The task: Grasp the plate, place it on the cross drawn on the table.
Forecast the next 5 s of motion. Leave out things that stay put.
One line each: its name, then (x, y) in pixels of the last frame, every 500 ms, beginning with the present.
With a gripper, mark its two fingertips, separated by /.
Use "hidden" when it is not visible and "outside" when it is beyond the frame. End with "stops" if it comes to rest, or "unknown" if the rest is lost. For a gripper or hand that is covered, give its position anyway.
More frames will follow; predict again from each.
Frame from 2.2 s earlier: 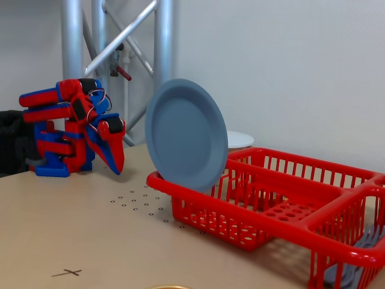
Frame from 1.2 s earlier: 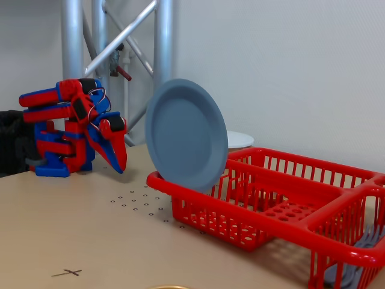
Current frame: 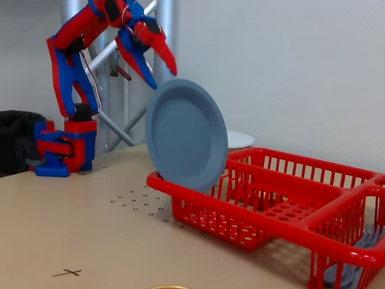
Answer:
grey-blue plate: (186, 136) (186, 136) (186, 136) (186, 136) (183, 138) (182, 140) (185, 140) (187, 121) (178, 96) (139, 122) (109, 176)
gripper: (156, 96)/(171, 88) (166, 88)/(183, 77) (169, 106)/(187, 97) (167, 121)/(183, 116) (167, 128)/(177, 125) (169, 128)/(170, 127) (173, 126)/(173, 126) (176, 110)/(177, 110) (166, 83)/(167, 82) (125, 114)/(126, 114) (79, 178)/(80, 178)

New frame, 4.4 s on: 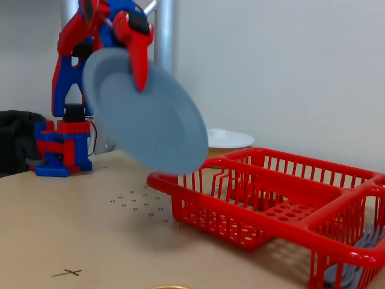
grey-blue plate: (145, 111) (115, 166) (84, 220) (85, 254) (90, 272) stops
gripper: (137, 102)/(137, 101) (80, 162)/(80, 162) (75, 212)/(76, 212) (70, 243)/(82, 239) (71, 221)/(92, 213) (162, 160)/(162, 160) (187, 112)/(187, 112) (142, 155)/(142, 154) (133, 167)/(133, 167) (131, 170)/(131, 170) (130, 170)/(130, 170)

